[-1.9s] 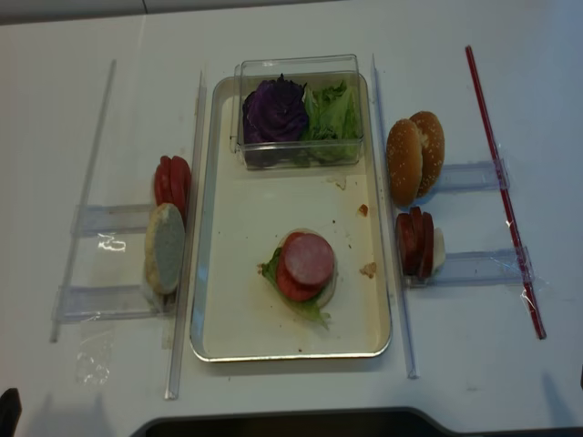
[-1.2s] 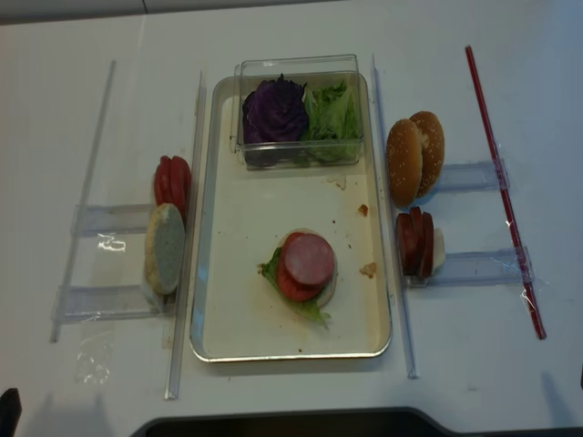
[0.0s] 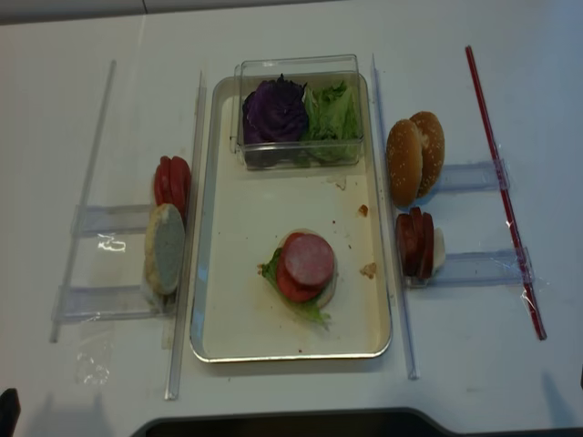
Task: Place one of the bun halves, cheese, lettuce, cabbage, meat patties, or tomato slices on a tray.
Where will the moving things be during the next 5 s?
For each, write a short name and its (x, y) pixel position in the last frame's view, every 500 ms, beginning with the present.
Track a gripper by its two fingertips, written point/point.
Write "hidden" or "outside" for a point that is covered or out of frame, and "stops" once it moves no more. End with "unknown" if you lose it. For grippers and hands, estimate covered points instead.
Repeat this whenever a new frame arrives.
left gripper: (0, 393)/(13, 390) (0, 372)/(12, 369) (0, 339)/(13, 337) (12, 282)/(46, 281) (73, 216)/(114, 213) (121, 131)/(165, 129) (157, 44)/(199, 46) (206, 29)/(246, 38) (230, 51)/(267, 54) (245, 76)/(280, 81) (254, 89)/(289, 94)

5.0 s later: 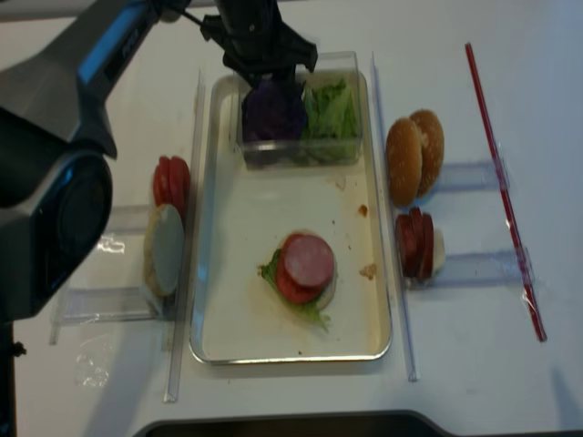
purple cabbage leaf: (276, 111) (276, 111) (276, 111) (276, 111) (277, 109) (277, 105) (273, 91) (271, 76) (271, 87) (271, 127) (271, 167)
left gripper: (254, 89)/(289, 94) (256, 102)/(291, 106) (257, 109)/(292, 111) (259, 112)/(292, 114) (272, 113)/(280, 114) (271, 109)/(278, 110) (268, 92)/(275, 93) (266, 74)/(272, 75) (267, 81)/(273, 81) (271, 119)/(277, 118) (275, 156)/(281, 154)

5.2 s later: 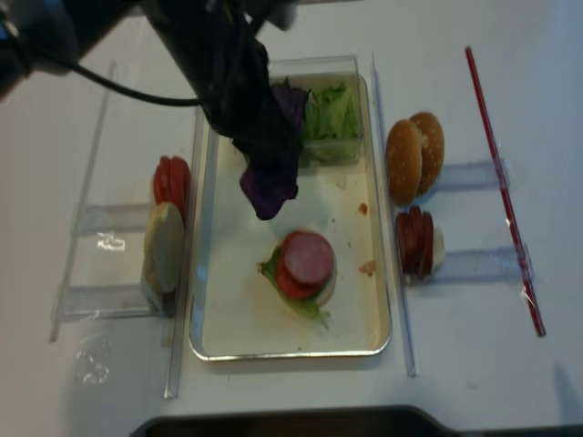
purple cabbage leaf: (271, 180) (296, 201) (308, 216) (307, 234) (300, 263) (299, 269) (298, 262) stops
left gripper: (276, 168)/(282, 166) (301, 208)/(307, 204) (311, 219)/(317, 216) (317, 238)/(323, 234) (313, 265)/(320, 262) (313, 270)/(319, 267) (313, 264)/(320, 261) (312, 256)/(323, 251) (306, 259)/(328, 251) (292, 240)/(316, 235) (229, 185)/(254, 189)

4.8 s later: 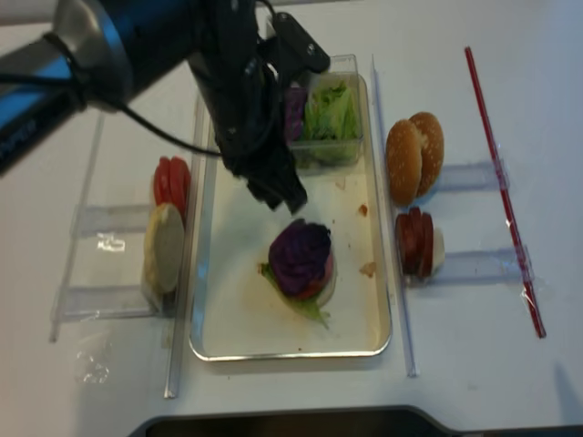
left gripper: (273, 208)/(295, 212) (164, 149)/(193, 154) (54, 90)/(92, 96) (17, 151)/(44, 157) (3, 249)/(12, 255) (0, 318)/(25, 320) (0, 359)/(38, 357) (0, 364)/(23, 361) (0, 379)/(9, 375) (0, 388)/(1, 385) (0, 389)/(1, 385)

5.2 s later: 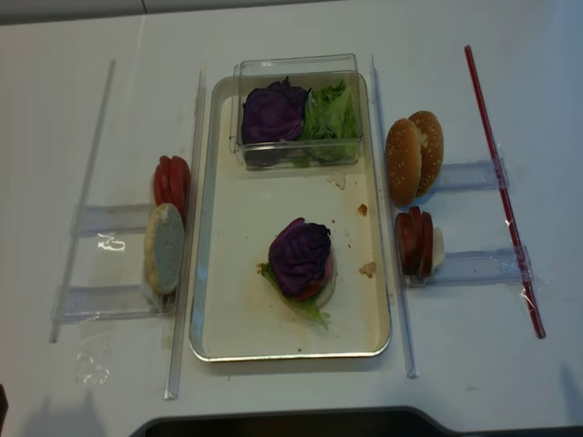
left gripper: (0, 389)/(1, 385) (0, 389)/(1, 385) (0, 389)/(1, 385) (0, 389)/(1, 385) (0, 389)/(1, 385) (0, 389)/(1, 385) (0, 389)/(1, 385) (0, 389)/(1, 385) (0, 389)/(1, 385) (0, 388)/(23, 386) (0, 390)/(39, 389)

